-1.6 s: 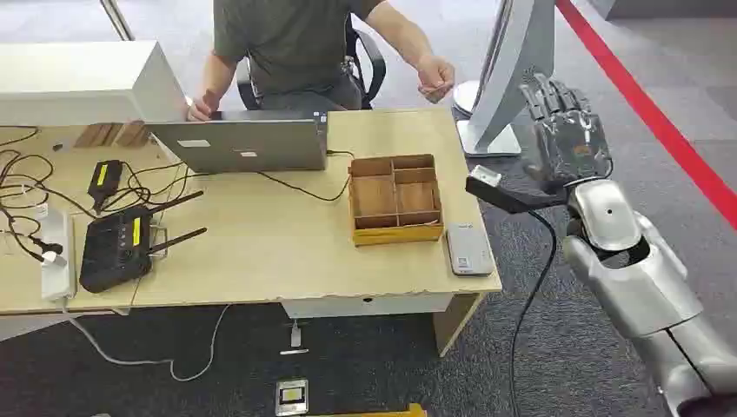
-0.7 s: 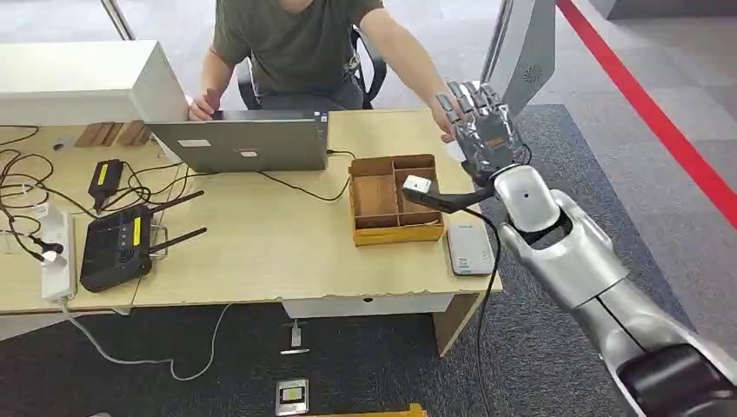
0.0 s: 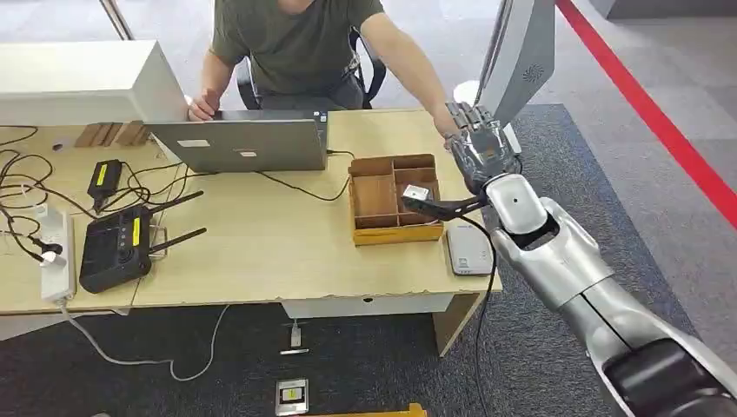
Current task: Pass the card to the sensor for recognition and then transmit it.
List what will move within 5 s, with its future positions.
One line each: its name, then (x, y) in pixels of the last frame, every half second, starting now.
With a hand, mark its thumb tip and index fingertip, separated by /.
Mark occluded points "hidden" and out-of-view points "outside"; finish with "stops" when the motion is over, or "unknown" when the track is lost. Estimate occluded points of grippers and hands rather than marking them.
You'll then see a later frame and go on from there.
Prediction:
robot hand: (457, 155)/(449, 106) (461, 166)/(453, 121) (469, 182)/(463, 142) (482, 210)/(479, 174) (477, 231)/(475, 197) (475, 237)/(472, 206) (475, 240)/(472, 209) (477, 229)/(475, 196) (468, 195)/(462, 159) (433, 172)/(421, 130) (403, 158)/(386, 112)
human hand on the right: (446, 145)/(461, 143) (417, 135)/(432, 139) (395, 129)/(410, 137) (390, 129)/(402, 138) (390, 129)/(402, 138) (390, 129)/(402, 138) (390, 129)/(402, 138) (390, 129)/(402, 138) (390, 129)/(402, 138) (382, 137)/(396, 147) (376, 145)/(392, 154)

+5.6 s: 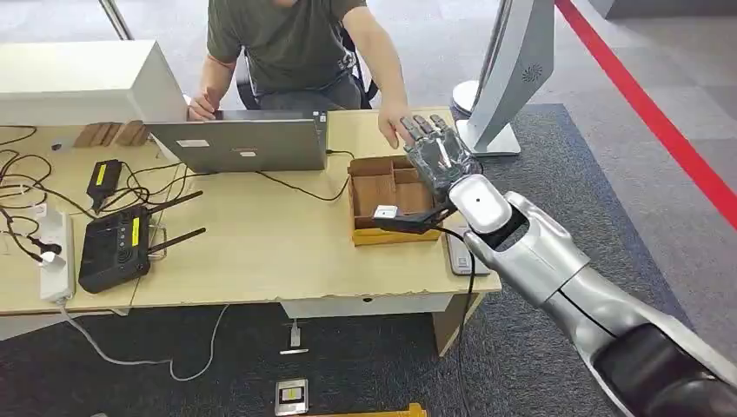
robot hand: (415, 164)/(403, 119) (404, 200)/(397, 139) (404, 218)/(420, 155) (397, 244)/(419, 176) (407, 260)/(412, 196) (413, 256)/(410, 196) (404, 252)/(398, 191) (399, 251)/(391, 191) (403, 252)/(396, 194) (409, 252)/(401, 196) (415, 249)/(405, 192)
human hand on the left: (215, 111)/(212, 119) (215, 111)/(212, 119) (244, 96)/(238, 106) (273, 93)/(266, 107) (282, 97)/(276, 114) stops
human hand on the right: (394, 145)/(411, 147) (376, 124)/(385, 129) (363, 126)/(376, 139) (360, 130)/(377, 148) stops

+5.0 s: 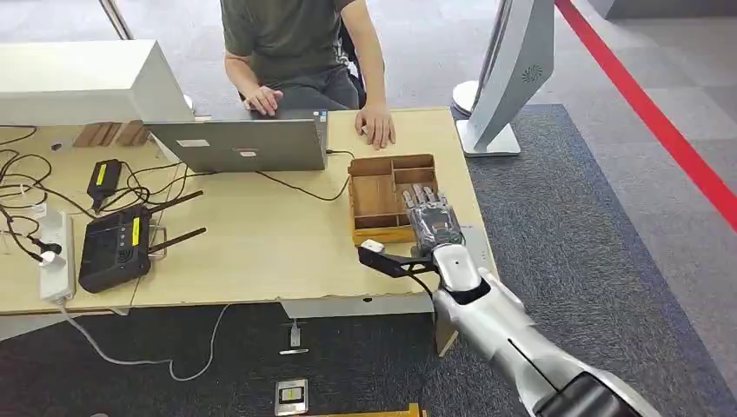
tan patterned card: hidden (423, 225) (423, 225) (423, 225) (423, 225) (423, 225) (423, 226) (424, 230) (422, 228) (417, 220) (410, 202)
robot hand: (415, 249)/(405, 192) (424, 244)/(415, 188) (427, 245)/(419, 191) (426, 246)/(418, 192) (427, 248)/(419, 195) (427, 250)/(419, 197) (429, 246)/(424, 199) (433, 239)/(432, 204) (431, 237)/(428, 211) (428, 230)/(421, 204) (421, 213)/(412, 184)
human hand on the left: (282, 94)/(274, 113) (312, 73)/(318, 85) (332, 89)/(339, 100) stops

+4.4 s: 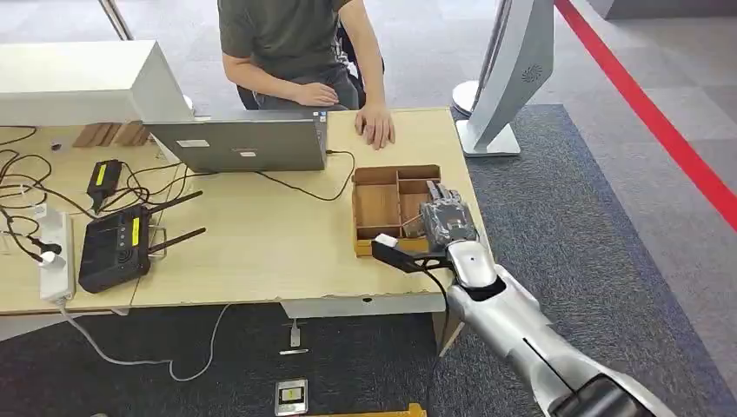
tan patterned card: (418, 223) (411, 206) (404, 188) (385, 155) (379, 154) (378, 145) (381, 106) hidden (371, 124) (374, 127) (378, 128)
robot hand: (430, 234)/(423, 208) (423, 217)/(413, 188) (416, 199)/(404, 167) (396, 167)/(379, 130) (389, 165)/(371, 129) (379, 168)/(362, 128) (349, 180)/(341, 117) (361, 188)/(372, 124) (448, 187)/(473, 134) (595, 190)/(637, 146) outside
human hand on the right: (359, 131)/(377, 149) (358, 130)/(375, 144) (357, 129)/(373, 139) (365, 93)/(383, 103) (375, 126)/(387, 135) (374, 123)/(386, 131) (368, 99)/(376, 105) (361, 107)/(368, 117) (364, 113)/(369, 126) (369, 113)/(374, 126) (372, 114)/(378, 127)

